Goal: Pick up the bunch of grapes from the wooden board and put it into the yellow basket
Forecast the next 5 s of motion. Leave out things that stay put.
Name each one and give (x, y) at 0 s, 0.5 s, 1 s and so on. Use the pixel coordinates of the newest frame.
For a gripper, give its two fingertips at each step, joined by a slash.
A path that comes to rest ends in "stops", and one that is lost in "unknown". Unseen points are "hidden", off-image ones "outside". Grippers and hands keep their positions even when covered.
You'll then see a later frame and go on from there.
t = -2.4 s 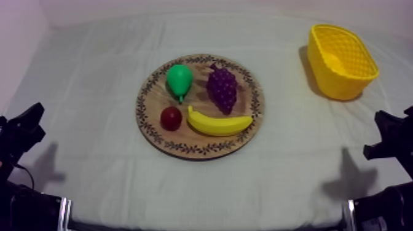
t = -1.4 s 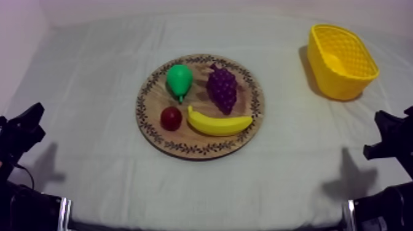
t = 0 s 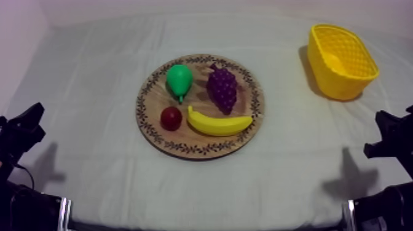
robot's right gripper: (382, 120)/(383, 120) (381, 120)/(382, 119) (384, 98)/(384, 98) (370, 66)/(370, 66) (338, 26)/(338, 26) (284, 0)/(285, 0) outside (235, 11)/(235, 11) (230, 37)/(237, 34) (218, 47)/(253, 33) (215, 59)/(257, 45)

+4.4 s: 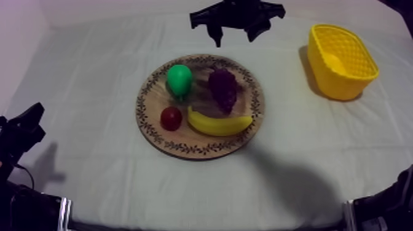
purple bunch of grapes: (222, 88) (222, 88) (222, 88) (222, 88) (226, 80) (235, 66) (269, 37) (301, 33) (333, 29) (352, 34) (348, 48)
robot's right gripper: (222, 45)/(251, 34) (214, 58)/(256, 42) (210, 71)/(250, 57) (209, 84)/(245, 69) (213, 90)/(237, 79) (220, 71)/(245, 60) (254, 33)/(281, 23) (297, 17)/(324, 12) (325, 17)/(351, 15) (342, 29)/(366, 29) (338, 40)/(365, 39)

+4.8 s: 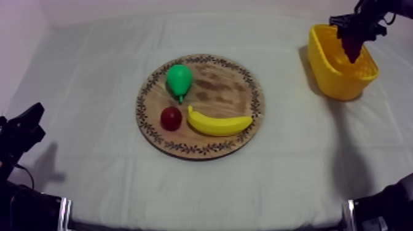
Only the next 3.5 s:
purple bunch of grapes: (352, 43) (342, 55) (332, 66) stops
robot's right gripper: (340, 40)/(363, 39) (334, 41)/(366, 39) (343, 36)/(373, 35) (365, 49)/(390, 49) (380, 72)/(401, 73) (379, 112)/(396, 110) (382, 119)/(385, 118) (382, 121)/(382, 121)

